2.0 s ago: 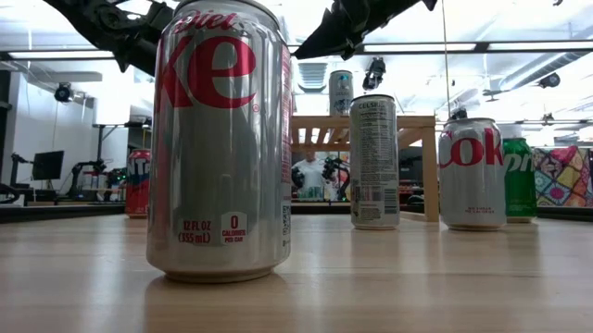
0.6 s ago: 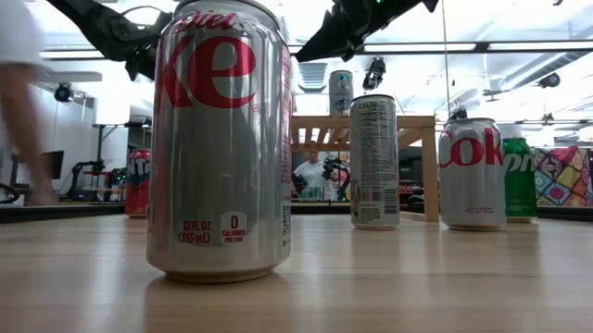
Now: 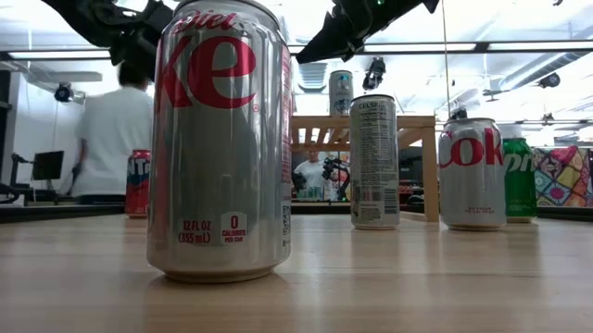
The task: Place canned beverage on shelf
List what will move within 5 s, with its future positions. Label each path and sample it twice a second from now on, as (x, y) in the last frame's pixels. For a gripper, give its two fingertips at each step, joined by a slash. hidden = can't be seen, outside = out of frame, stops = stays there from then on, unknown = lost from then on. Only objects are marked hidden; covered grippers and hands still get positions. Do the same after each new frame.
robot's left gripper: (217, 110)/(217, 110) (221, 106)/(221, 106) (223, 103)/(223, 103) (231, 99)/(231, 99) (235, 106)/(235, 106) (236, 108)/(236, 108) (236, 108)/(236, 108) (237, 106)/(237, 106) (235, 102)/(235, 102) (228, 40)/(228, 40) outside
robot's right gripper: (299, 59)/(299, 59) (299, 61)/(299, 61) (299, 61)/(299, 61) (298, 60)/(298, 60) (298, 60)/(298, 60) (298, 60)/(298, 60) (298, 60)/(298, 60) (298, 60)/(298, 60) (298, 60)/(298, 60) (284, 16)/(284, 16) (360, 31)/(360, 31)

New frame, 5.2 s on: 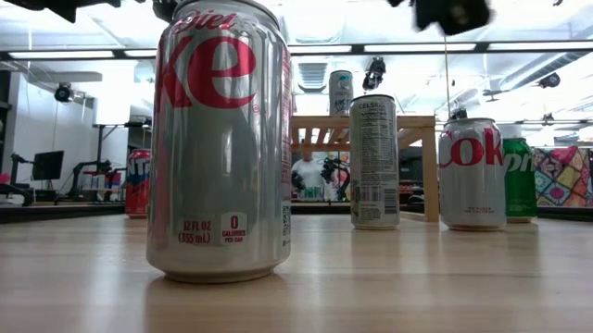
silver Diet Coke can: (472, 174) (472, 174) (472, 174) (472, 174) (472, 174) (472, 174) (472, 174) (472, 174) (465, 174) (468, 110) (414, 61)
robot's right gripper: (428, 25)/(428, 25) (494, 30)/(496, 32) (460, 39)/(496, 51) (438, 54)/(476, 66) (448, 77)/(487, 84) (450, 106)/(492, 109) (443, 111)/(487, 114) (440, 131)/(485, 134) (441, 167)/(485, 172) (446, 106)/(485, 110) (397, 17)/(430, 36)

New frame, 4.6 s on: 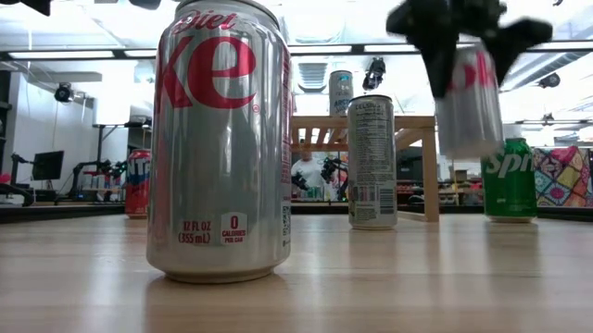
silver Diet Coke can: (468, 102) (406, 54) (372, 48) (370, 69) (373, 77) (373, 83) stops
robot's right gripper: (444, 91)/(483, 96) (388, 16)/(419, 34) (353, 44)/(378, 57) (357, 67)/(382, 78) (360, 74)/(384, 84) (360, 78)/(385, 86) (357, 86)/(383, 93) (355, 89)/(383, 96) (346, 72)/(372, 82) (346, 14)/(368, 30) outside/(383, 14)

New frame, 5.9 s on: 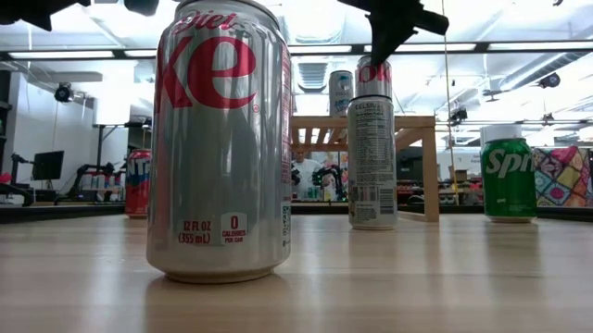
silver Diet Coke can: (373, 87) (373, 88) (372, 89) (372, 91) (372, 94) (372, 97) stops
robot's right gripper: (374, 66)/(374, 66) (374, 69)/(374, 69) (376, 75)/(376, 75) (369, 82)/(369, 82) (372, 86)/(372, 86) (371, 88)/(371, 88) (364, 86)/(364, 86) (367, 86)/(367, 86) (364, 85)/(364, 85) (369, 90)/(369, 90) (368, 90)/(368, 90)

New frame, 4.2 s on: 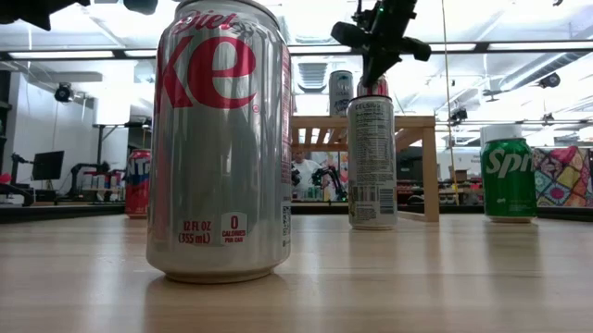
robot's right gripper: (365, 86)/(365, 86) (370, 91)/(370, 91) (360, 84)/(360, 84) (389, 93)/(389, 93) (381, 94)/(381, 94) (378, 96)/(378, 96) (378, 102)/(378, 102) (372, 104)/(372, 104) (372, 104)/(372, 104) (365, 77)/(365, 77) (358, 49)/(359, 49)

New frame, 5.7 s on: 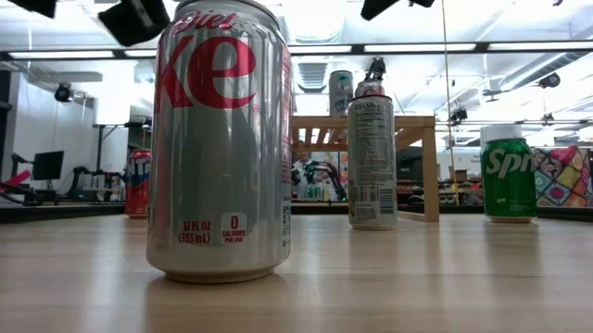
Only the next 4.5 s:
robot's right gripper: (367, 19)/(367, 19) (368, 26)/(368, 26) (370, 68)/(370, 68) (360, 85)/(360, 85) (365, 88)/(365, 88) (352, 67)/(352, 67) (344, 37)/(344, 37) (361, 39)/(361, 39) stops

